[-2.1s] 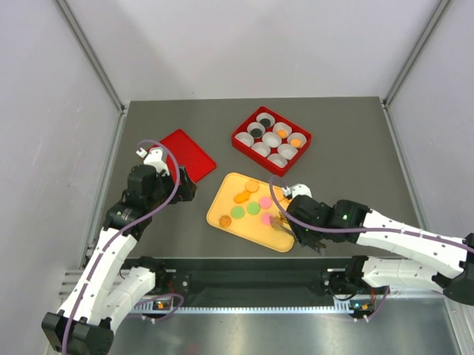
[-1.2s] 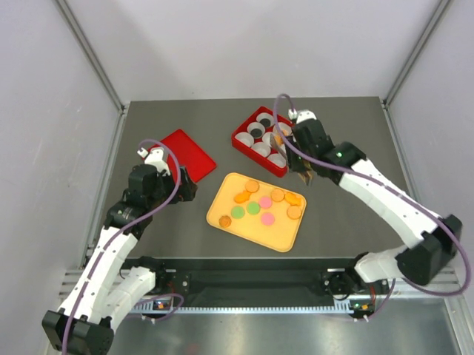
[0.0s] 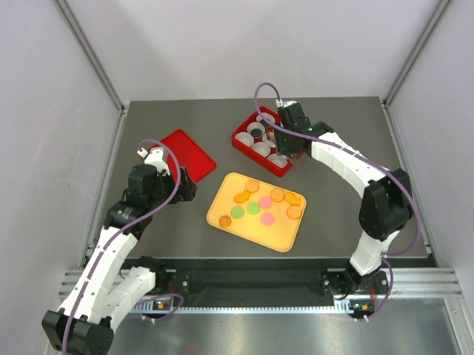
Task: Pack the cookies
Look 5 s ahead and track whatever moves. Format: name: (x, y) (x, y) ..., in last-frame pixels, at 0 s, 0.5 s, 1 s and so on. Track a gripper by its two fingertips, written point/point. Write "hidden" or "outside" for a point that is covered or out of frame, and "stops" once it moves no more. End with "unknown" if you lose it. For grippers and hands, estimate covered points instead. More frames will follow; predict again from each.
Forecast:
pink round cookie: (267, 219) (267, 219) (267, 219) (267, 219) (267, 219) (267, 219) (267, 219) (272, 174) (280, 155) (283, 152) (285, 150)
metal tongs: (281, 146) (280, 148) (281, 162) (284, 211) (286, 226) (286, 229) (287, 230) (290, 191) (294, 170) (294, 164) (294, 159)
robot's right gripper: (281, 150)/(291, 148) (279, 152)/(291, 150) (279, 164)/(291, 160) (283, 224)/(294, 217) (284, 233)/(295, 226) (284, 237)/(295, 230) (287, 235)/(294, 230) (289, 196)/(297, 192) (293, 161)/(301, 159) (291, 160)/(298, 158) (294, 162)/(301, 161)

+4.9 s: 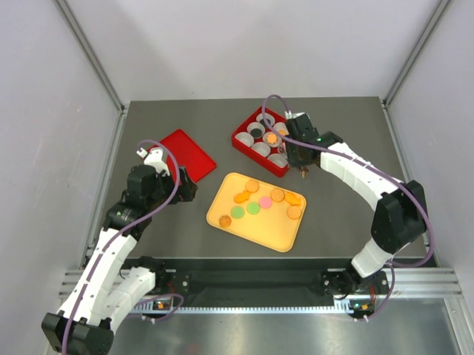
round tan biscuit: (294, 212) (294, 212) (294, 212) (294, 212) (294, 212) (294, 212) (294, 212) (294, 212) (292, 213) (287, 207) (281, 198)
metal tongs: (294, 159) (290, 163) (286, 169) (286, 193) (300, 210) (309, 220) (310, 228) (310, 229) (308, 230) (303, 223) (297, 213)
robot's right gripper: (294, 162)/(301, 161) (293, 163)/(304, 161) (290, 158)/(302, 155) (282, 205)/(293, 201) (298, 214)/(309, 210) (310, 229)/(322, 226) (308, 234)/(320, 231) (307, 234)/(320, 231) (305, 234)/(317, 231) (304, 235)/(314, 232) (297, 222)/(305, 219)

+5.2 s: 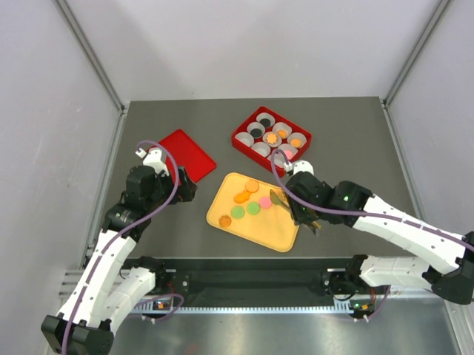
round tan biscuit: (279, 195) (271, 189) (269, 198) (269, 205) (268, 207) (268, 207) (265, 191) (258, 165) (252, 138) (248, 132) (246, 133)
metal tongs: (295, 210) (288, 203) (286, 211) (285, 218) (284, 219) (283, 218) (279, 203) (272, 176) (264, 149) (261, 142) (260, 143)
robot's right gripper: (295, 214)/(303, 211) (289, 205)/(297, 202) (285, 219)/(292, 216) (283, 223)/(292, 219) (281, 226)/(292, 220) (283, 225)/(291, 221) (281, 208)/(289, 204) (276, 154)/(285, 152) (263, 144)/(270, 143) (259, 146)/(266, 145) (259, 147)/(266, 146)

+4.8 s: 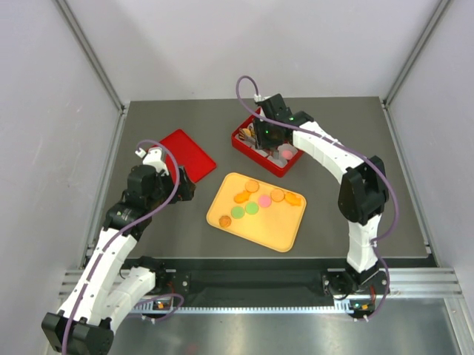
metal tongs: (260, 143) (259, 143) (259, 143) (265, 149) (285, 188) (291, 200) (291, 205) (291, 210) (290, 211) (291, 212) (293, 213)
robot's right gripper: (259, 147)/(266, 145) (258, 147)/(266, 146) (257, 147)/(267, 145) (261, 141)/(271, 139) (284, 191)/(295, 188) (289, 207)/(301, 203) (290, 211)/(301, 207) (289, 215)/(300, 211) (287, 217)/(299, 212) (289, 218)/(301, 213) (292, 218)/(303, 213)

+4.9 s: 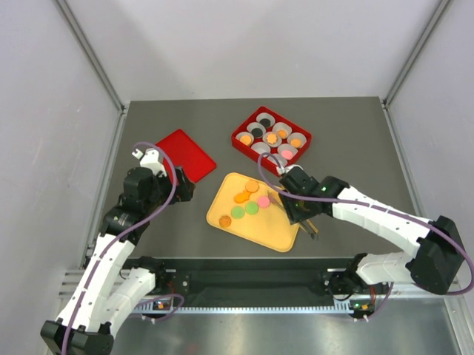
round tan biscuit: (276, 195) (276, 195) (276, 192) (273, 173) (268, 142) (263, 145) (262, 146) (262, 147) stops
metal tongs: (293, 213) (293, 212) (293, 205) (290, 185) (283, 155) (275, 154) (273, 153) (274, 152) (276, 146) (285, 176) (284, 205)
robot's right gripper: (292, 218)/(303, 213) (292, 218)/(303, 214) (294, 210)/(302, 206) (292, 193)/(300, 190) (282, 158)/(290, 155) (274, 159)/(282, 156) (273, 157)/(282, 155) (273, 158)/(283, 155) (274, 154)/(285, 151) (282, 180)/(293, 175) (282, 213)/(292, 208)

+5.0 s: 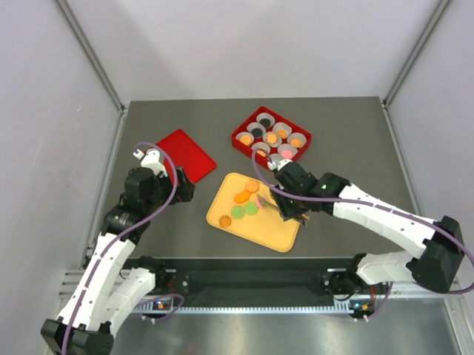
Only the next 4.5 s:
pink round cookie: (262, 202) (262, 202) (262, 202) (261, 201) (261, 201) (266, 189) (273, 171) (281, 152) (280, 151) (278, 155)
metal tongs: (284, 206) (283, 212) (283, 212) (282, 213) (282, 215) (285, 203) (289, 184) (294, 164) stops
robot's right gripper: (283, 213)/(292, 208) (282, 217)/(292, 212) (281, 218)/(291, 213) (280, 220)/(290, 215) (281, 221)/(289, 216) (282, 212)/(290, 208) (286, 182)/(294, 178) (295, 165)/(303, 163) (292, 169)/(300, 167) (292, 171)/(300, 169)

